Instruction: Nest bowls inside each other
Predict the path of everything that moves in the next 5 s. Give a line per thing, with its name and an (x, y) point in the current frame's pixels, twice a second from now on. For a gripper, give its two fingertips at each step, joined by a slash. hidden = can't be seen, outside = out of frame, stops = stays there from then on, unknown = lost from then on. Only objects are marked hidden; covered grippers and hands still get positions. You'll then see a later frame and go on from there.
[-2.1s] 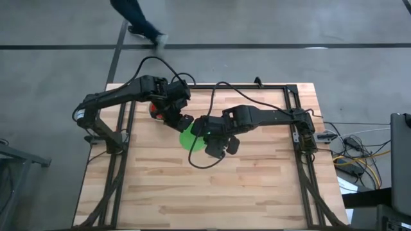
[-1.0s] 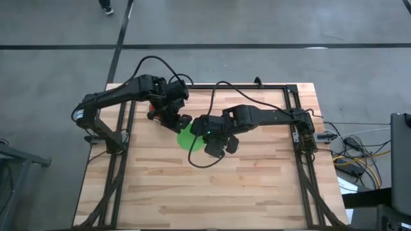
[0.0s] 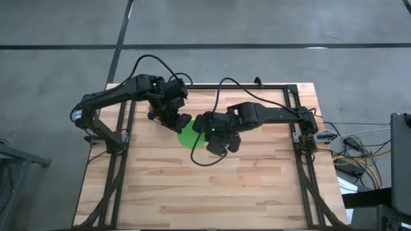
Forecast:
robot's right gripper: (206, 139)/(206, 139) (204, 140)/(204, 140) (204, 140)/(204, 140) (205, 140)/(202, 138) (206, 141)/(201, 136) (206, 141)/(201, 136) (207, 141)/(202, 136) (209, 139)/(204, 135) (204, 130)/(200, 124) (203, 136)/(200, 131) (200, 133)/(199, 131)

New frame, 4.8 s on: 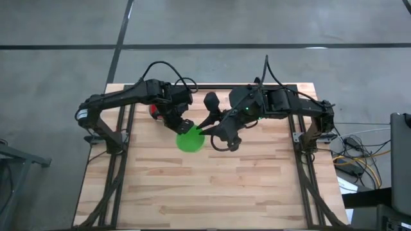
green bowl: (190, 138) (187, 134) (182, 127) (173, 116) (168, 108) (163, 105) (161, 104) (160, 103) (161, 104) stops
robot's left gripper: (180, 133)/(180, 133) (179, 133)/(179, 133) (173, 121)/(173, 121) (163, 108)/(163, 108) (156, 102)/(156, 102) (156, 104)/(156, 104) (150, 99)/(150, 99) (150, 98)/(150, 98) (149, 103)/(149, 103) stops
robot's right gripper: (200, 133)/(197, 129) (203, 137)/(202, 135) (212, 137)/(211, 135) (214, 141)/(212, 138) (215, 144)/(213, 142) stops

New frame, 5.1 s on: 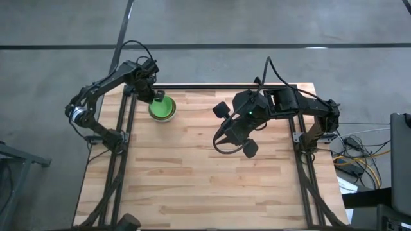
robot's left gripper: (150, 102)/(152, 102) (151, 102)/(153, 102) (148, 112)/(150, 113) (153, 100)/(155, 101) (152, 100)/(154, 100) (152, 106)/(154, 107) (154, 108)/(156, 108) (163, 97)/(165, 97) (171, 85)/(172, 86) (176, 88)/(177, 90) (180, 90)/(181, 92)
robot's right gripper: (216, 144)/(215, 142) (216, 144)/(215, 142) (216, 144)/(215, 142) (217, 144)/(215, 142) (217, 144)/(215, 142) (217, 144)/(215, 142) (218, 144)/(216, 142) (218, 144)/(216, 142) (215, 139)/(214, 137) (217, 126)/(216, 123) (221, 121)/(220, 119)

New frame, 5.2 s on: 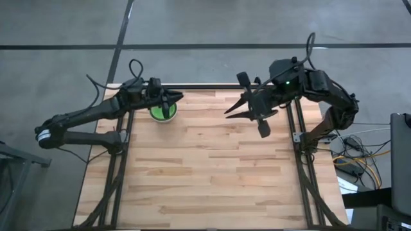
robot's left gripper: (180, 91)/(181, 93) (181, 96)/(182, 98) (181, 95)/(182, 97) (181, 94)/(182, 95) (183, 99)/(183, 101) (180, 110)/(180, 113) (176, 118)/(176, 120) (173, 121)/(173, 123) (173, 126)/(173, 129) stops
robot's right gripper: (225, 118)/(224, 116) (222, 124)/(221, 121) (234, 116)/(233, 113) (246, 116)/(246, 113) (251, 121)/(250, 119) (257, 122)/(257, 119) (256, 126)/(255, 124) (257, 129)/(257, 126) (259, 129)/(259, 127) (262, 130)/(262, 128) (265, 129)/(265, 127)

